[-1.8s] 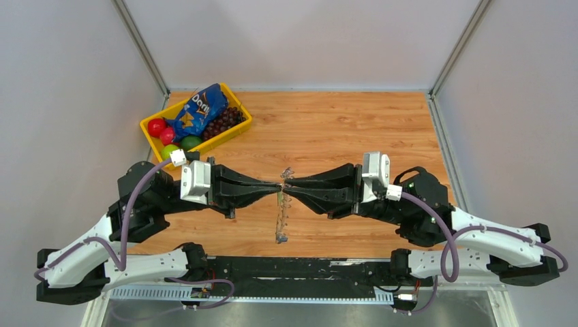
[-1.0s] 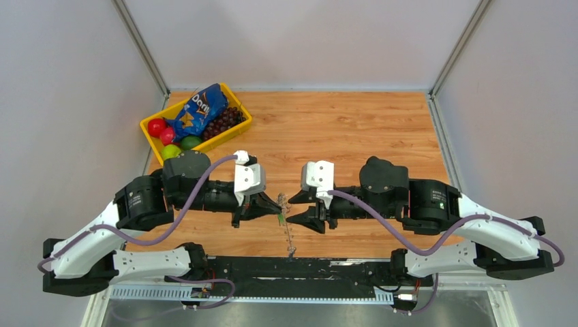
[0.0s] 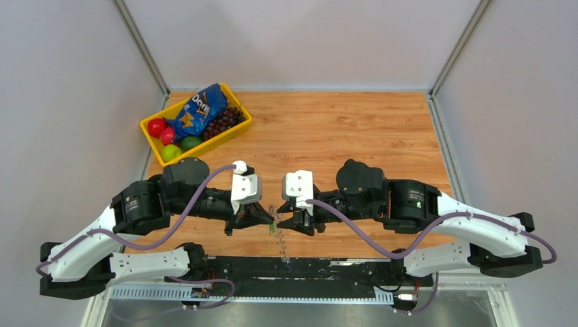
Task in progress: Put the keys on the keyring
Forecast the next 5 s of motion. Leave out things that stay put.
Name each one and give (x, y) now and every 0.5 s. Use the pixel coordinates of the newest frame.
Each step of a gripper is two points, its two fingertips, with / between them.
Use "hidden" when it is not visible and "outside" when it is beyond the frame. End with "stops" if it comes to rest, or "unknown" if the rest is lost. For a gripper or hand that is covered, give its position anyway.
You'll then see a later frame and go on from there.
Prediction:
large metal keyring: (278, 231) (278, 229) (277, 226) (277, 223) (282, 217) (275, 216) stops
key with blue tag: (285, 260) (283, 258) (280, 255) (278, 255) (289, 250) (274, 251) (278, 252) (284, 249) (272, 252) stops
key with green tag: (273, 228) (274, 226) (275, 224) (276, 217) (275, 211) (272, 209) (270, 209) stops
robot's left gripper: (273, 222)/(273, 222) (271, 222)/(271, 222) (267, 213)/(267, 220) (263, 205)/(264, 217) (260, 198)/(261, 212) (264, 195)/(264, 209) (264, 195)/(265, 208) (267, 196)/(267, 207) (269, 201)/(269, 201) stops
robot's right gripper: (277, 224)/(278, 211) (273, 219)/(273, 219) (275, 218)/(275, 218) (279, 211)/(279, 211) (277, 203)/(277, 203) (275, 200)/(275, 200) (274, 202)/(274, 202) stops

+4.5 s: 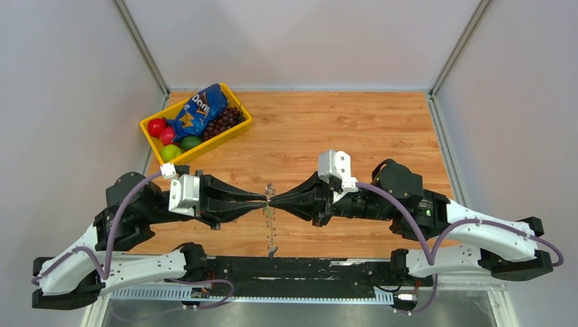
large metal keyring: (270, 216) (271, 215) (273, 217) (275, 209) (279, 204) (277, 193) (271, 185) (271, 182) (282, 182) (295, 181) (291, 182)
key with blue tag: (273, 251) (274, 250) (275, 254) (283, 246) (277, 239) (280, 224) (271, 213) (268, 205) (275, 207) (283, 214) (280, 215)
key with green tag: (266, 209) (266, 209) (266, 209) (274, 211) (276, 196) (276, 180) hidden hidden (293, 179) hidden hidden
robot's left gripper: (267, 198)/(267, 202) (267, 199)/(267, 202) (265, 200)/(265, 202) (273, 201)/(273, 211) (260, 190)/(262, 210) (262, 182)/(269, 203) (258, 175)/(269, 197) (265, 176)/(274, 190) (280, 180)/(280, 180) (290, 177)/(290, 177) (287, 177)/(287, 177)
robot's right gripper: (269, 201)/(269, 201) (270, 201)/(270, 201) (269, 200)/(269, 200) (271, 187)/(271, 187) (277, 185)/(277, 185) (277, 169)/(277, 169) (270, 164)/(270, 164) (269, 159)/(269, 159) (283, 162)/(283, 162) (317, 169)/(337, 162) (318, 194)/(338, 188)

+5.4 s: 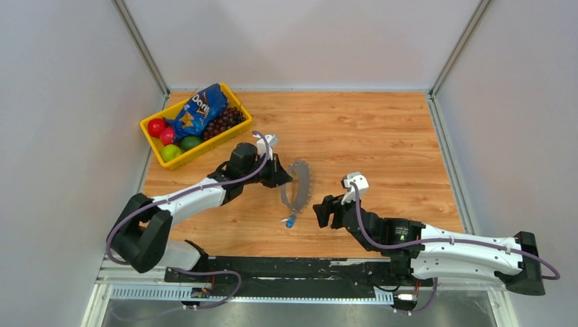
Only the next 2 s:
robot's left gripper: (291, 178)/(291, 178) (286, 185)/(290, 185) (275, 178)/(293, 179) (255, 155)/(276, 159) (235, 151)/(258, 158)
robot's right gripper: (315, 206)/(333, 201) (315, 209)/(334, 204) (313, 209)/(338, 203) (310, 203)/(336, 197) (304, 181)/(334, 174)

